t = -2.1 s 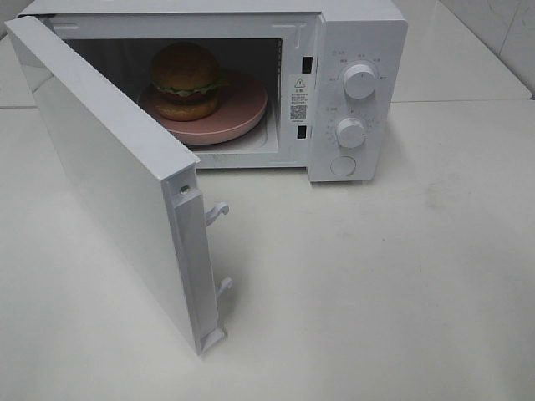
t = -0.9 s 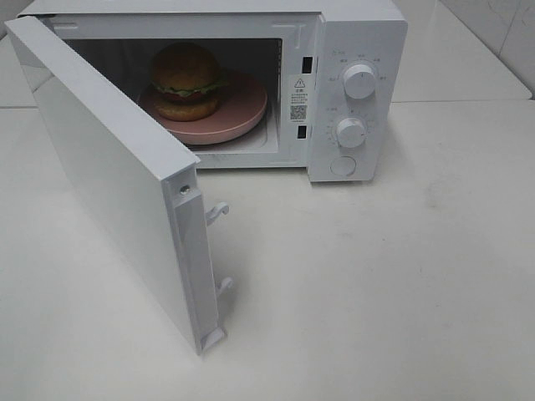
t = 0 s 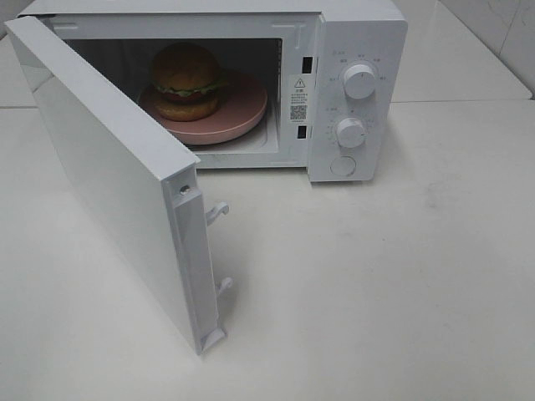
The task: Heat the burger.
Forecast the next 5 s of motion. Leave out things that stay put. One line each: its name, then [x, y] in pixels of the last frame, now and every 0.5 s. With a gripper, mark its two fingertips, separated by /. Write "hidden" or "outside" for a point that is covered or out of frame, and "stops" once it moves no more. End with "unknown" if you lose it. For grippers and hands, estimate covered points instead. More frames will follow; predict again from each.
white microwave door: [119, 177] [119, 177] [119, 177] [119, 177] [119, 177] [119, 177] [119, 177] [119, 177] [119, 177] [131, 169] [157, 147]
left gripper: outside outside outside outside outside outside outside outside outside [70, 132]/[75, 143] [115, 115]/[120, 125]

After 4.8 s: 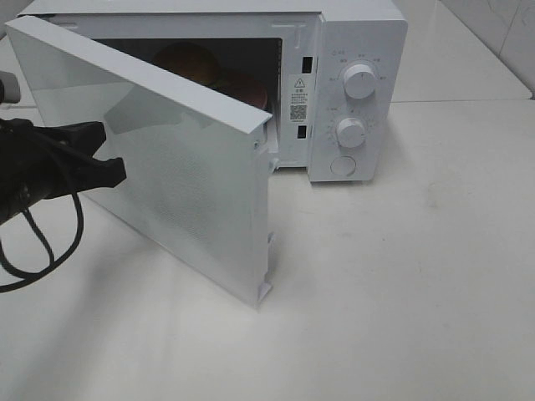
white microwave door: [150, 157] [167, 132] [177, 113] [177, 106] stops
left gripper: [100, 126]/[104, 137] [137, 98]/[142, 107] [179, 81]/[185, 88] [215, 82]/[221, 88] [229, 85]/[237, 90] [207, 103]/[226, 108] [128, 144]/[176, 149] [50, 184]/[125, 190] [5, 193]/[33, 198] outside outside

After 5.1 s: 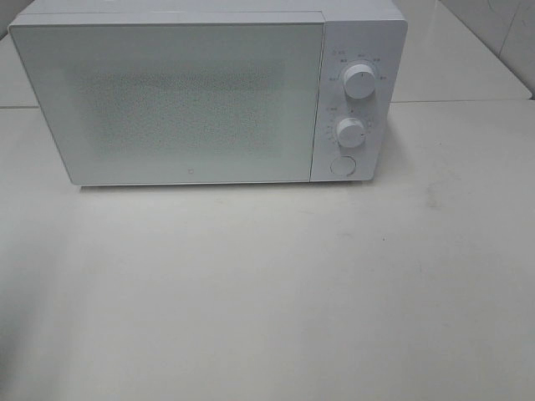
right gripper: outside outside outside outside outside outside outside outside [521, 96]/[525, 79] [472, 87]/[505, 61] [455, 93]/[487, 82]

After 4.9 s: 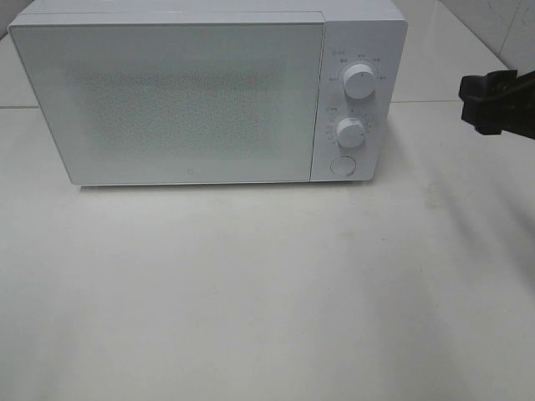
right gripper: [462, 88]/[493, 76] [425, 113]/[465, 106] [388, 137]/[436, 136] [354, 156]/[409, 159] [331, 149]/[391, 150] [323, 137]/[383, 139] [323, 129]/[380, 132] [322, 127]/[377, 130] [324, 127]/[375, 130] [331, 128]/[370, 130] [337, 130]/[364, 132]

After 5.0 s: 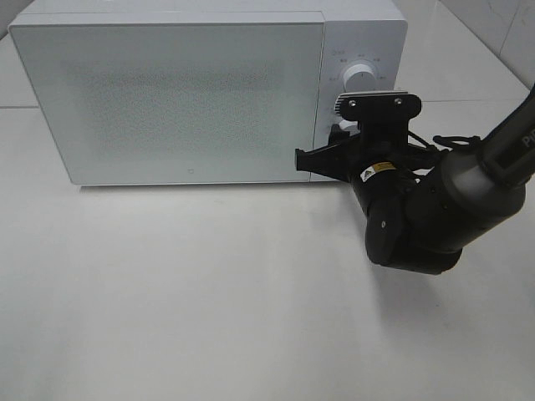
right gripper: [337, 130]/[364, 132] [337, 127]/[364, 136] [341, 123]/[360, 141] [349, 119]/[352, 146] [351, 118]/[349, 146] [352, 118]/[346, 146] [352, 118]/[345, 145] [352, 118]/[345, 145] [346, 117]/[345, 147] [344, 111]/[344, 154] [334, 119]/[347, 170]

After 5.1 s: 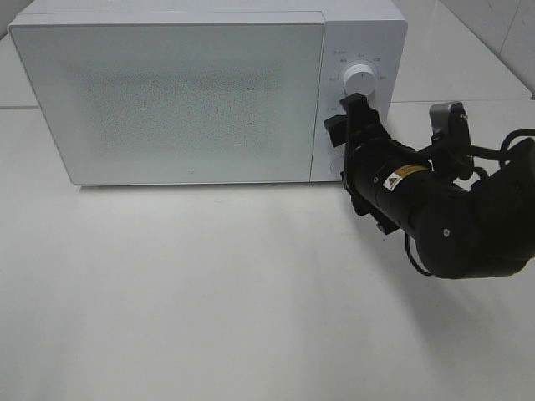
right gripper: [330, 123]/[348, 175] [318, 190]/[339, 160] [344, 244]/[360, 206] [426, 260]/[440, 230] [508, 276]/[519, 254] outside outside outside outside outside outside

